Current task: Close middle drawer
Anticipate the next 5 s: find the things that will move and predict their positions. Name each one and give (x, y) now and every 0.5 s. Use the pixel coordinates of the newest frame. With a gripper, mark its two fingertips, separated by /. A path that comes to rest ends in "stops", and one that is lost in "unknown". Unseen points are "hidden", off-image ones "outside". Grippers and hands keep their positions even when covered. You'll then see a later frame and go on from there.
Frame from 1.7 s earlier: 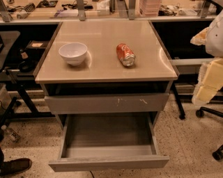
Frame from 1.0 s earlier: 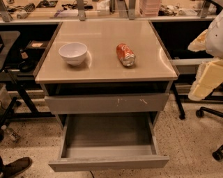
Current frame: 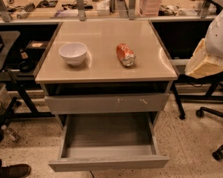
robot gripper: (185, 70)/(186, 74) (184, 89)/(185, 93) (182, 108)/(184, 113) (180, 127)/(181, 132) (177, 146)/(177, 152) (176, 154)/(176, 160) (175, 162)/(175, 168) (163, 173)/(164, 177) (152, 177)/(154, 177) (147, 177)/(148, 177) (144, 177)/(146, 177)

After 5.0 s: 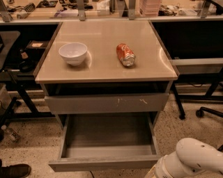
grey wooden drawer: (109, 140) (109, 140) (109, 140) (109, 140) (109, 140) (109, 136) (108, 132) (108, 130) (108, 127) (108, 124) (108, 121)
robot gripper: (144, 177)/(146, 177) (142, 177)/(143, 177) (138, 175)/(140, 177) (136, 171)/(137, 175) (134, 167)/(135, 170) (131, 161)/(133, 164) (129, 155)/(130, 159) (127, 151)/(129, 154) (125, 145)/(127, 148) (124, 140)/(126, 143) (122, 135)/(124, 139)

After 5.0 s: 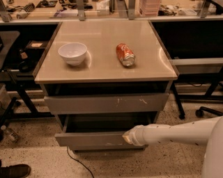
grey wooden drawer: (108, 121) (108, 121) (108, 121) (108, 121) (107, 119) (107, 117) (107, 116) (107, 114) stops
robot gripper: (122, 135)/(124, 139) (126, 139)/(128, 142) (130, 142)/(132, 145) (128, 140)/(130, 144) (125, 137)/(127, 140) (124, 135)/(126, 138) (123, 133)/(124, 137) (121, 132)/(123, 135) (120, 130)/(122, 133) (121, 130)/(123, 134) (130, 133)/(132, 137)

